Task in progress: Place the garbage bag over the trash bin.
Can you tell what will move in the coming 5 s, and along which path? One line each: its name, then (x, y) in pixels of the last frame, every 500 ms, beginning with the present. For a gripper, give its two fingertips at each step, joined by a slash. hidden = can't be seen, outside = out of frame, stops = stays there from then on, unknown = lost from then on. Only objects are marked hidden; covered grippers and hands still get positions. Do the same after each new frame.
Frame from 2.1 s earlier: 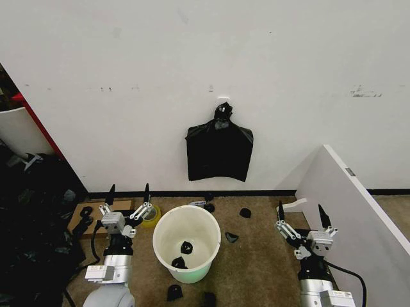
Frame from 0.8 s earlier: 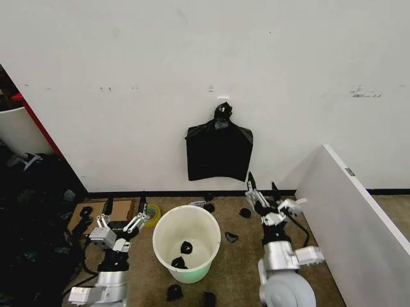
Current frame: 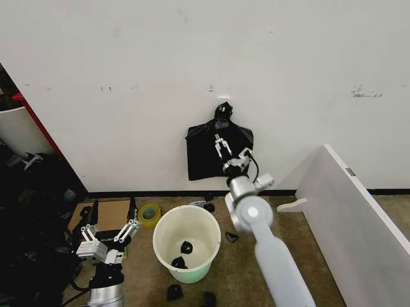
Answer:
black garbage bag: (220, 148) (222, 147) (221, 148) (220, 148) (220, 148) (217, 148) (213, 148) (209, 148) (216, 161) (215, 166) (217, 171)
robot's right gripper: (221, 146)/(214, 130) (233, 129)/(229, 117) (226, 129)/(223, 123) (224, 123)/(224, 123) (224, 128)/(223, 127) (227, 130)/(223, 121) (224, 126)/(223, 123) (206, 152)/(206, 151) (206, 186)/(206, 186) (207, 214)/(206, 214) (205, 208)/(204, 209)

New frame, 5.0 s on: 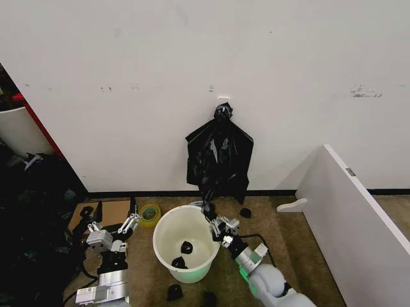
black garbage bag: (217, 171) (213, 174) (215, 173) (223, 167) (231, 162) (228, 161) (227, 161) (226, 161) (226, 161) (222, 160) (218, 159)
robot's left gripper: (101, 202)/(131, 195) (105, 202)/(134, 195) (105, 203)/(135, 196) (103, 204)/(133, 197) (106, 202)/(136, 196) (107, 203)/(136, 198) (106, 203)/(135, 197) (107, 203)/(136, 197) (106, 203)/(135, 197) (107, 203)/(136, 197) (125, 180)/(153, 184)
robot's right gripper: (205, 208)/(204, 209) (223, 209)/(213, 224) (233, 212)/(212, 224) (233, 188)/(214, 194) (268, 190)/(244, 198) (250, 177)/(227, 188) (241, 171)/(228, 181) (245, 168)/(231, 181) (243, 170)/(235, 178) (243, 170)/(243, 170) (230, 164)/(230, 164)

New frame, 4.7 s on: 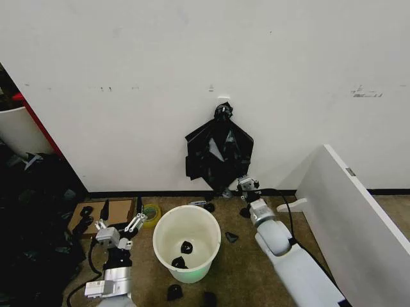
black garbage bag: (218, 159) (218, 159) (215, 161) (219, 161) (215, 159) (206, 174) (196, 187) (188, 195) (190, 210) (190, 222) (188, 223)
robot's left gripper: (108, 200)/(138, 195) (137, 170)/(162, 181) (166, 153)/(185, 172) (184, 153)/(196, 167) (183, 160)/(187, 163) (165, 165)/(165, 165) (162, 175)/(162, 175) (151, 179)/(151, 179) (161, 194)/(161, 194) (165, 205)/(165, 205) (181, 210)/(181, 210)
robot's right gripper: (238, 168)/(238, 168) (225, 164)/(225, 164) (216, 165)/(216, 165) (214, 165)/(214, 165) (216, 165)/(216, 165) (224, 181)/(224, 181) (213, 205)/(213, 205) (201, 216)/(201, 216) (205, 218)/(204, 218) (206, 225)/(206, 225) (207, 229)/(207, 229)

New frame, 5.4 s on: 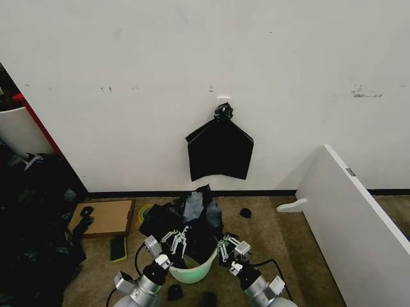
black garbage bag: (186, 224) (189, 228) (190, 231) (187, 231) (189, 233) (182, 242) (180, 251) (180, 253) (183, 253) (193, 253) (191, 261)
pale green trash bin: (186, 243) (186, 243) (186, 243) (186, 243) (186, 243) (186, 243) (186, 243) (186, 243) (188, 243) (195, 245) (192, 249)
robot's left gripper: (191, 217)/(191, 217) (189, 218)/(189, 218) (174, 228)/(174, 228) (160, 229)/(160, 229) (147, 241)/(147, 241) (137, 249)/(138, 249) (135, 255)/(135, 255) (141, 254)/(141, 253) (145, 250)/(151, 251) (155, 255)/(172, 264) (139, 252)/(154, 273)
robot's right gripper: (211, 226)/(211, 226) (219, 222)/(219, 222) (212, 235)/(212, 235) (209, 238)/(209, 238) (225, 248)/(225, 248) (224, 275)/(224, 275) (216, 287)/(216, 287) (223, 271)/(223, 271) (218, 278)/(216, 285) (225, 272)/(217, 296) (236, 264)/(229, 295)

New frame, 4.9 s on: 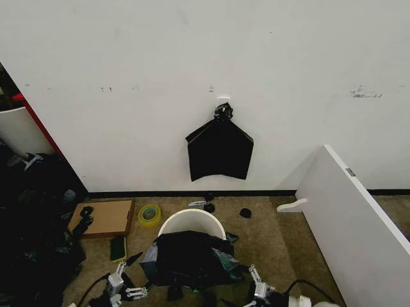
black garbage bag: (191, 261) (190, 261) (190, 261) (190, 261) (188, 260) (184, 258) (181, 254) (185, 254) (191, 256) stops
pale green trash bin: (192, 249) (192, 249) (192, 249) (192, 249) (191, 248) (189, 245) (191, 239) (199, 243) (206, 248) stops
robot's left gripper: (141, 253)/(157, 272) (122, 245)/(132, 271) (102, 218)/(122, 237) (77, 217)/(106, 227) (73, 217)/(103, 225) (69, 219)/(100, 224) (69, 217)/(101, 223) (73, 214)/(104, 220) (74, 215)/(105, 221) (83, 217)/(114, 224) (93, 217)/(123, 225)
robot's right gripper: (232, 267)/(224, 297) (238, 241)/(233, 274) (222, 195)/(205, 210) (204, 198)/(191, 213) (205, 209)/(198, 218) (200, 214)/(199, 215) (209, 215)/(209, 215) (234, 235)/(234, 235) (236, 243)/(234, 242) (229, 216)/(212, 219) (211, 225)/(191, 233)

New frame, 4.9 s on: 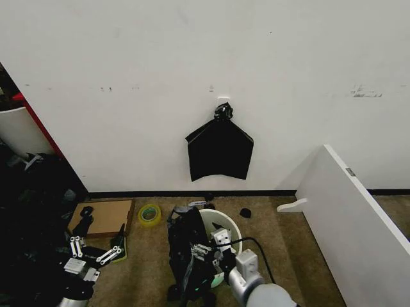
black garbage bag: (191, 256) (191, 256) (192, 254) (193, 253) (193, 252) (193, 252) (193, 253) (192, 252) (184, 245) (179, 232) (180, 221)
pale green trash bin: (206, 249) (206, 249) (206, 249) (206, 249) (206, 249) (206, 249) (206, 249) (204, 249) (194, 247) (181, 242) (174, 242)
robot's left gripper: (90, 217)/(120, 224) (98, 217)/(128, 224) (125, 225)/(150, 231) (149, 233)/(172, 238) (166, 239)/(189, 241) (166, 236)/(189, 235) (173, 239)/(195, 237) (177, 243)/(187, 241) (164, 238)/(165, 237) (152, 232)/(153, 232) (146, 213)/(147, 213)
robot's right gripper: (212, 224)/(190, 234) (206, 230)/(197, 233) (208, 234)/(208, 234) (214, 233)/(214, 233) (218, 235)/(218, 235) (217, 236)/(216, 236) (216, 237)/(215, 237) (215, 236)/(215, 236) (215, 234)/(215, 234) (207, 208)/(207, 208) (226, 207)/(226, 207)

